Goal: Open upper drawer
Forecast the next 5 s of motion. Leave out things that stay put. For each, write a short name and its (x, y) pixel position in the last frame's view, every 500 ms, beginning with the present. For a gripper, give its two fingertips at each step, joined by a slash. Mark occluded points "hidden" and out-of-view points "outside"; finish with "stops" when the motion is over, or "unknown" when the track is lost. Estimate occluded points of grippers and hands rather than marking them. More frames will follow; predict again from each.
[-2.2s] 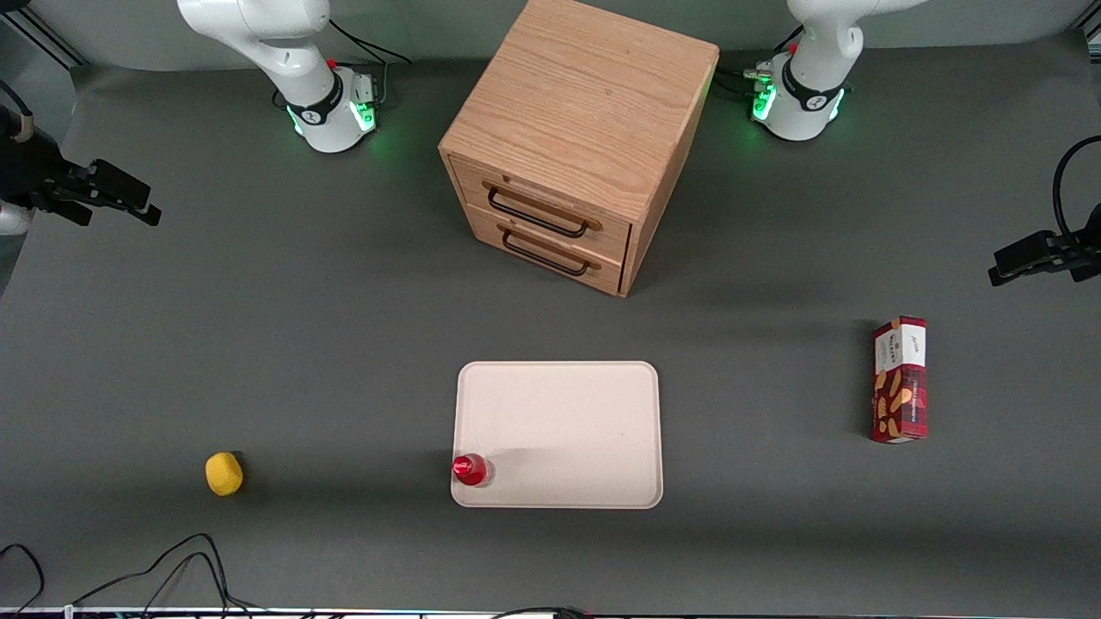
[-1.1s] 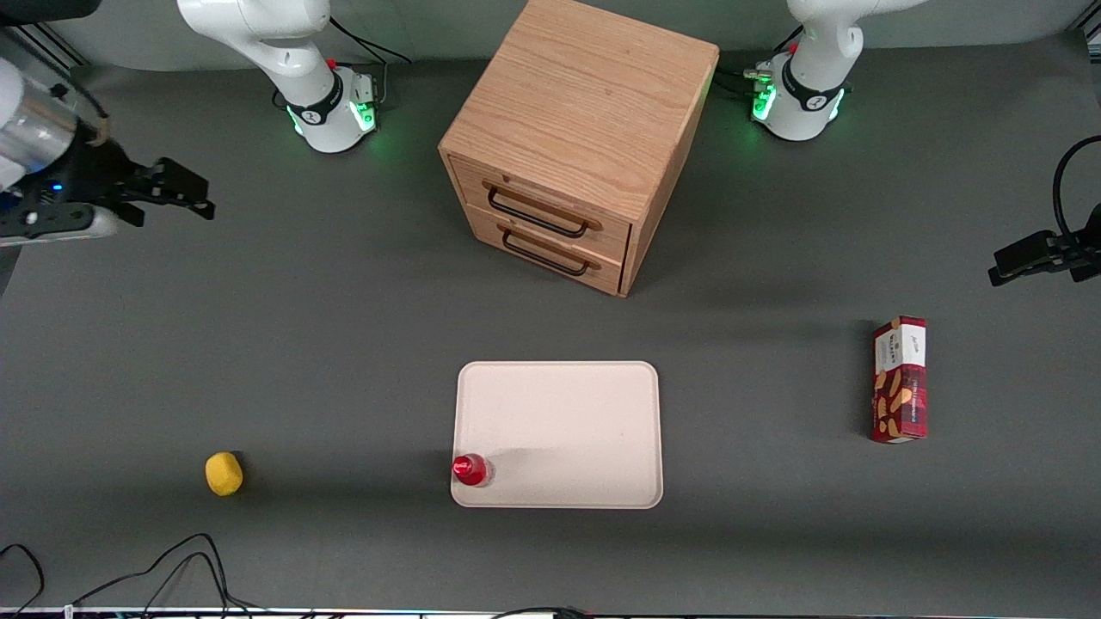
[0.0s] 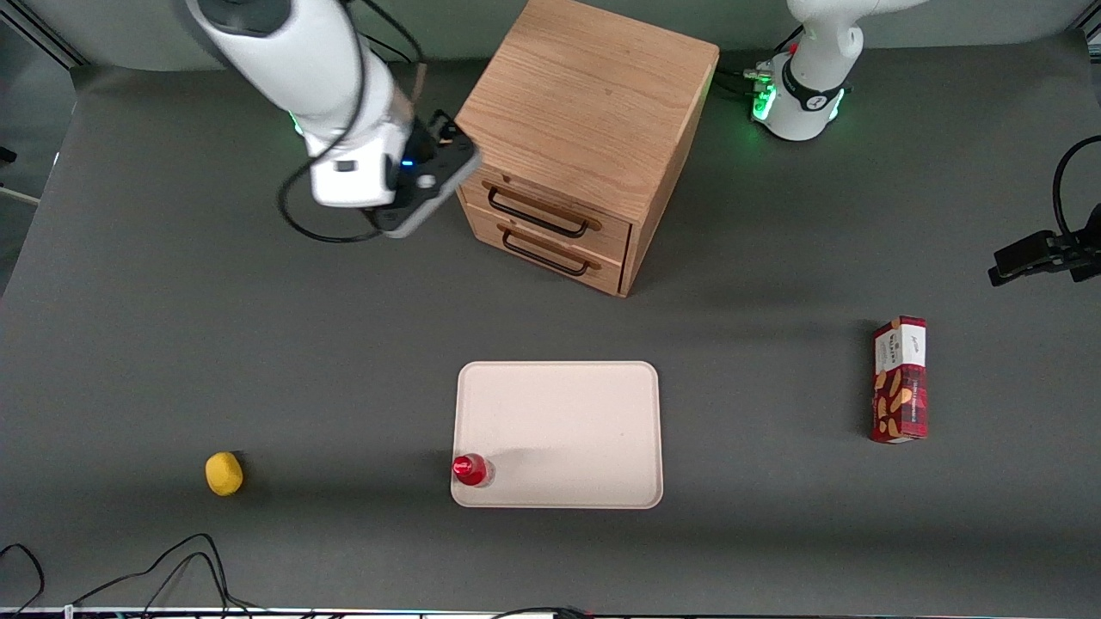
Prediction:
wooden upper drawer with black handle: (568, 148) (568, 148) (568, 148) (568, 148) (568, 148) (568, 148) (568, 148) (566, 152) (557, 169) (546, 192) (537, 211)
gripper: (410, 220)/(459, 173) (510, 235)/(545, 184) (512, 252)/(542, 202) (513, 255)/(540, 206) (511, 261)/(538, 213) (511, 263)/(537, 217) (512, 266)/(537, 219) (511, 270)/(534, 223) (492, 292)/(517, 245) (469, 314)/(497, 269) (455, 332)/(487, 288)

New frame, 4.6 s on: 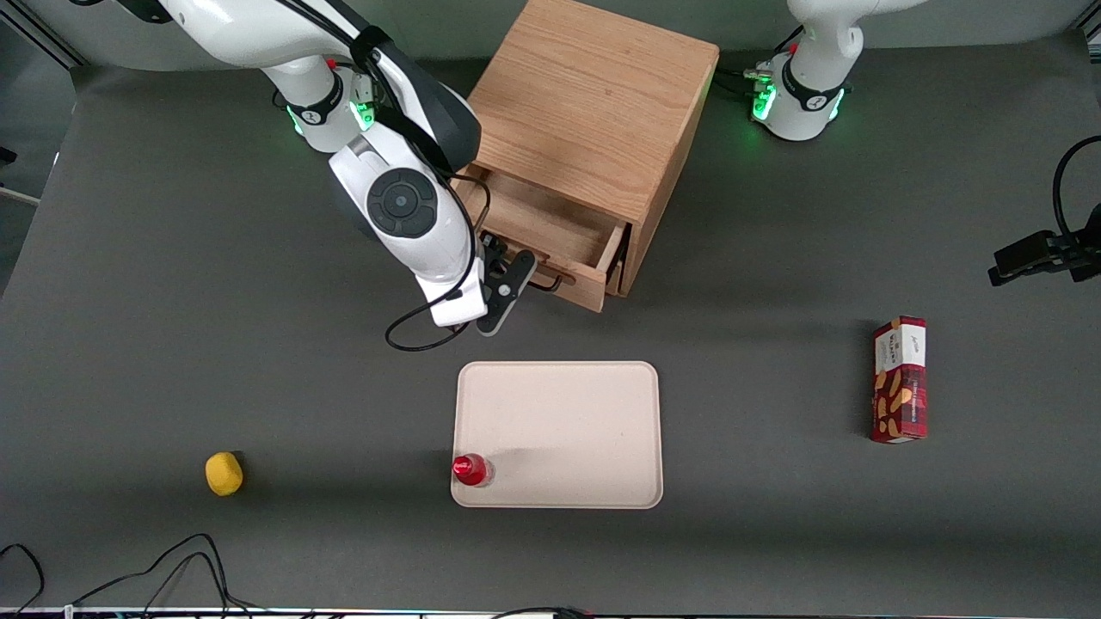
wooden upper drawer with black handle: (545, 194) (536, 214) (527, 232) (520, 246) (513, 258) (509, 266) stops
gripper: (468, 317)/(496, 271) (452, 335)/(484, 290) (434, 355)/(469, 311) (420, 371)/(458, 328) (415, 381)/(454, 339) (408, 388)/(449, 346) (408, 390)/(448, 349) (410, 392)/(451, 351) (418, 387)/(457, 344) (417, 389)/(453, 343) (369, 374)/(411, 324)

